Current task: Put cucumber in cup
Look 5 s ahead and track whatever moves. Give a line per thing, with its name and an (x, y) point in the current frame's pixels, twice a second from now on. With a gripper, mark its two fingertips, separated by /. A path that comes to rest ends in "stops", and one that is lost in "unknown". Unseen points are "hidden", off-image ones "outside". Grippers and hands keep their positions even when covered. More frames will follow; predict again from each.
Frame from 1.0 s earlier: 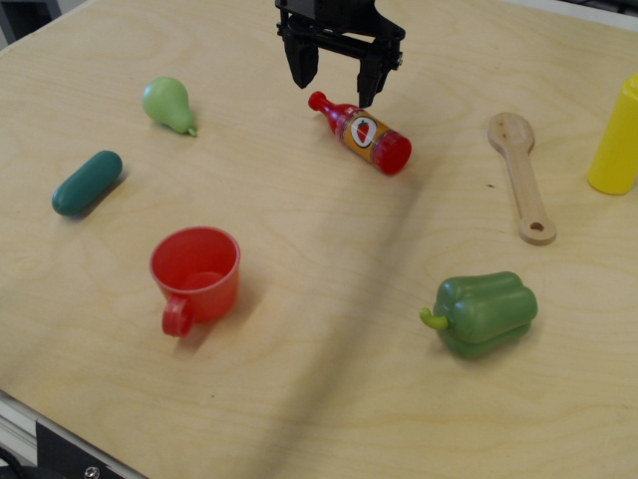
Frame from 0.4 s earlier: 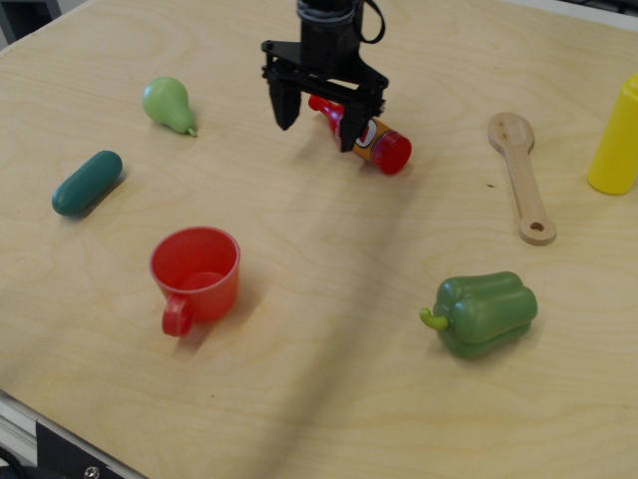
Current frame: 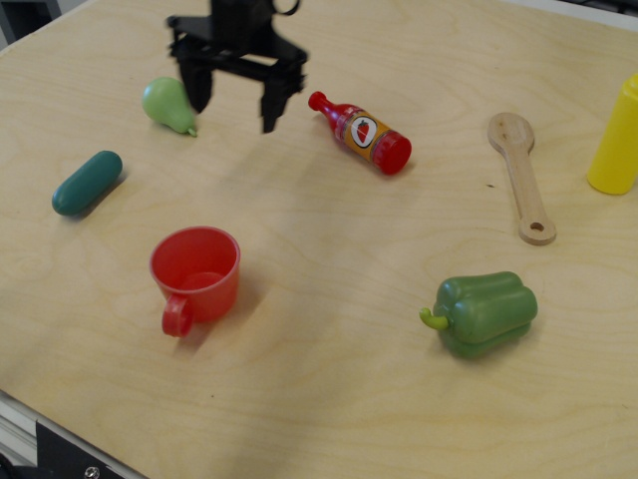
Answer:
dark green toy cucumber: (88, 183) (88, 183) (88, 183) (88, 182) (90, 182) (99, 176) (121, 160) (162, 165) (197, 202) (209, 232) (191, 255)
black robot gripper: (198, 112)/(267, 132) (108, 143)/(174, 161) (46, 181)/(105, 198) (69, 183)/(116, 201) (88, 171)/(119, 186) (95, 165)/(129, 179) (115, 148)/(153, 163) (158, 149)/(197, 164) (192, 181)/(231, 198) (209, 194)/(251, 214) (197, 194)/(245, 215)

